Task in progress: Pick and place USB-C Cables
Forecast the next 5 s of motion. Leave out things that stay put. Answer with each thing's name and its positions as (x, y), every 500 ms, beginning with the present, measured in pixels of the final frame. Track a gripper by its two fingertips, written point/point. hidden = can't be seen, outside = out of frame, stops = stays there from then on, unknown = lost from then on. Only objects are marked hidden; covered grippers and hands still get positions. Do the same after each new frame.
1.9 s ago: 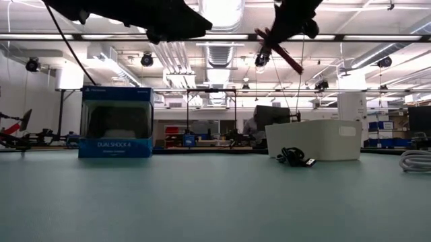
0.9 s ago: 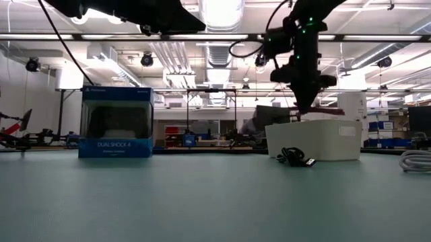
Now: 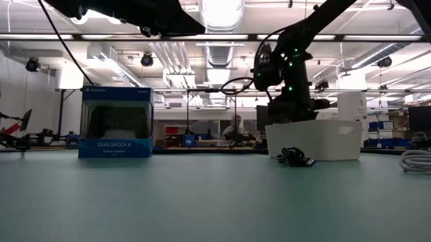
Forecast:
robot's right gripper: (305, 141)/(305, 141) (304, 142)/(306, 141) (299, 127)/(304, 126) (284, 83)/(288, 84) (273, 68)/(274, 70) (271, 93)/(273, 95) (288, 109)/(289, 111) (308, 120)/(308, 123) (350, 133)/(349, 139) outside outside

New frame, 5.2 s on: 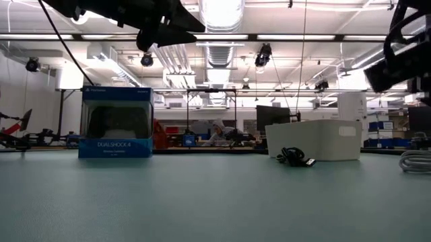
white coiled cable: (419, 161) (420, 163) (412, 128) (347, 50) (305, 46) (300, 64) (302, 77) (304, 81) (302, 91) (302, 101) (306, 108)
robot's left gripper: (195, 39)/(203, 30) (195, 38)/(203, 30) (193, 35)/(200, 34) (190, 48)/(195, 51) stops
robot's right gripper: outside outside outside (334, 50)/(335, 52) (287, 50)/(288, 52) (291, 73)/(292, 74) (293, 82)/(294, 83) (296, 87)/(297, 87) (294, 97)/(296, 97) (294, 107)/(295, 107) (299, 112)/(300, 112)

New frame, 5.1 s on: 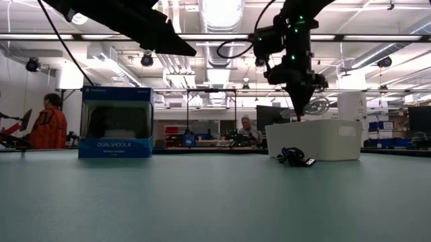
white coiled cable: (307, 109) (317, 121) hidden hidden hidden hidden hidden hidden hidden hidden hidden
robot's left gripper: (189, 50)/(194, 53) (189, 50)/(194, 53) (189, 50)/(194, 53) (189, 50)/(194, 53) (189, 50)/(194, 53) (189, 50)/(194, 53) (189, 50)/(194, 53) (189, 50)/(195, 50) (188, 53)/(196, 46) (197, 64)/(207, 53) (225, 79)/(239, 70)
robot's right gripper: (300, 115)/(301, 115) (309, 132)/(310, 132) (309, 143)/(311, 143) (309, 150)/(311, 150) (309, 151)/(310, 151) (308, 151)/(312, 150) (307, 146)/(312, 145) (307, 118)/(312, 119) (299, 80)/(302, 83) (292, 64)/(293, 67) (303, 48)/(302, 51)

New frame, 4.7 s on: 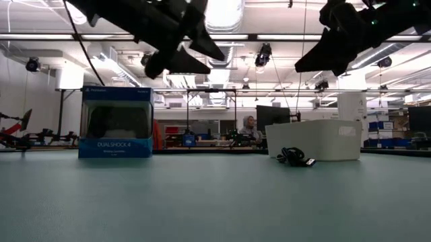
black bundled cable: (295, 157) (295, 157) (295, 157) (295, 157) (295, 158) (292, 158) (287, 157) (283, 157) stops
robot's left gripper: (209, 69)/(220, 58) (237, 84)/(253, 75) (270, 102)/(288, 95) (280, 132)/(299, 128) (277, 147)/(296, 145) (277, 153)/(289, 152) (283, 129)/(283, 129) (260, 61)/(260, 61) (240, 70)/(240, 70) (267, 119)/(267, 119) (270, 132)/(270, 132)
robot's right gripper: (296, 66)/(296, 68) (312, 44)/(311, 47) (320, 46)/(319, 49) (320, 47)/(319, 50) (320, 48)/(319, 51) (321, 49)/(319, 52) (321, 51)/(320, 54) (320, 69)/(319, 71) (319, 74)/(318, 78) (316, 65)/(315, 68) (317, 67)/(316, 70)

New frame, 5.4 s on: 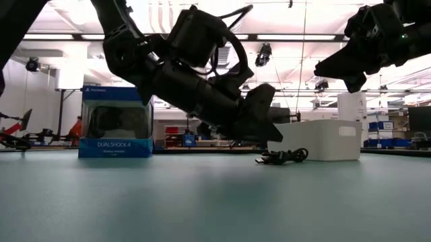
black bundled cable: (283, 157) (283, 157) (283, 157) (283, 157) (284, 157) (286, 157) (282, 103) (260, 16) (255, 13) (255, 19) (255, 26)
robot's left gripper: (265, 137)/(276, 136) (262, 138)/(276, 138) (266, 130)/(280, 129) (269, 134)/(284, 133) (273, 153)/(288, 154) (275, 155)/(277, 155) (272, 99)/(274, 99) (246, 18)/(246, 16) (244, 10)/(245, 9) stops
robot's right gripper: (317, 67)/(316, 70) (318, 69)/(317, 72) (318, 69)/(317, 73) (318, 70)/(317, 73) (319, 73)/(318, 76) (319, 73)/(318, 76) (317, 69)/(316, 72) (311, 49)/(307, 56) (281, 23)/(276, 34) outside outside

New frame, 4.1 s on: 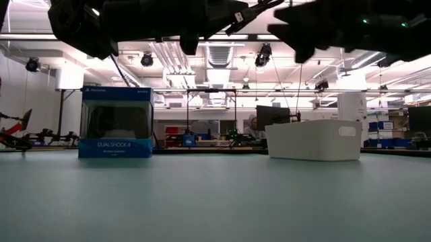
black bundled cable: (255, 13) (255, 20) (256, 28) (261, 38) (284, 61) (299, 90) (310, 112) hidden hidden hidden hidden
robot's left gripper: (244, 10)/(245, 9) (243, 11)/(244, 9) (242, 13)/(244, 9) (224, 32)/(230, 24) (207, 40)/(212, 34) (207, 40)/(212, 33) (207, 42)/(212, 35) (205, 48)/(211, 42) stops
robot's right gripper: (274, 16)/(268, 28) outside outside (253, 29)/(253, 30) (275, 57)/(276, 57) (289, 93)/(289, 93) (300, 121)/(301, 121) (302, 132)/(303, 132) (300, 134)/(301, 134) (298, 133)/(301, 134) (296, 126)/(300, 128)

